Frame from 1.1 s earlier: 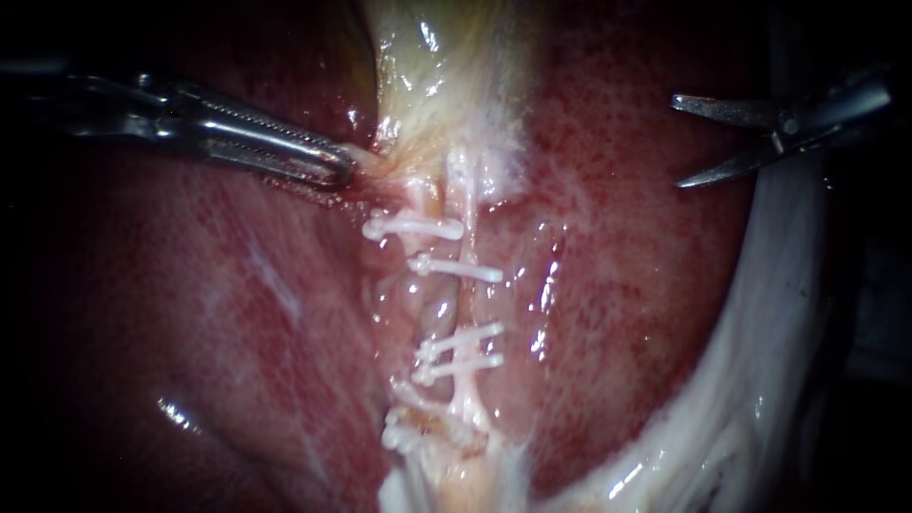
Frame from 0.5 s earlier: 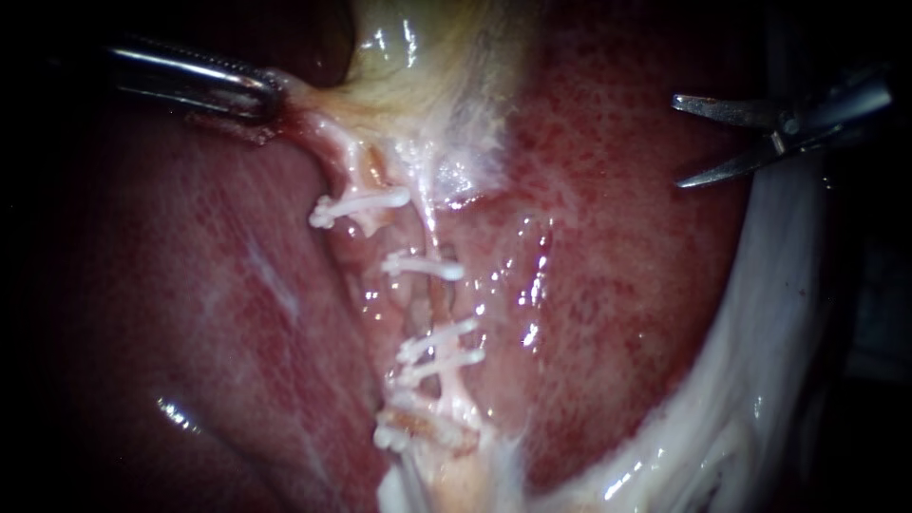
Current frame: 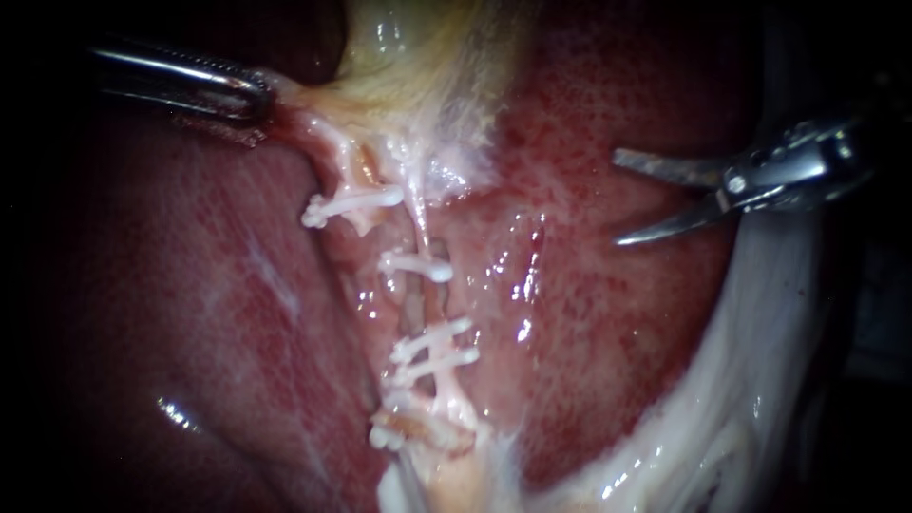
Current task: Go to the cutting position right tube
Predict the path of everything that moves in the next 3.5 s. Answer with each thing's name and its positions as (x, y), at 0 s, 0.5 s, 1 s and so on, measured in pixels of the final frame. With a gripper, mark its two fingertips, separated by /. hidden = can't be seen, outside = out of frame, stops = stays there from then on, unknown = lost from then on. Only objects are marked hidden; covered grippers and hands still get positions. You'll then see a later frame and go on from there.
thin tube with white clips: (430, 289) (430, 289) (430, 289) (427, 290) (419, 292) (413, 293) (409, 293) (408, 302)
right gripper: (614, 155)/(617, 242) (503, 258)/(504, 333) (446, 278)/(450, 339) (413, 296)/(418, 353) (375, 310)/(391, 370) (344, 310)/(367, 370) (319, 305)/(341, 358) (304, 316)/(328, 371)

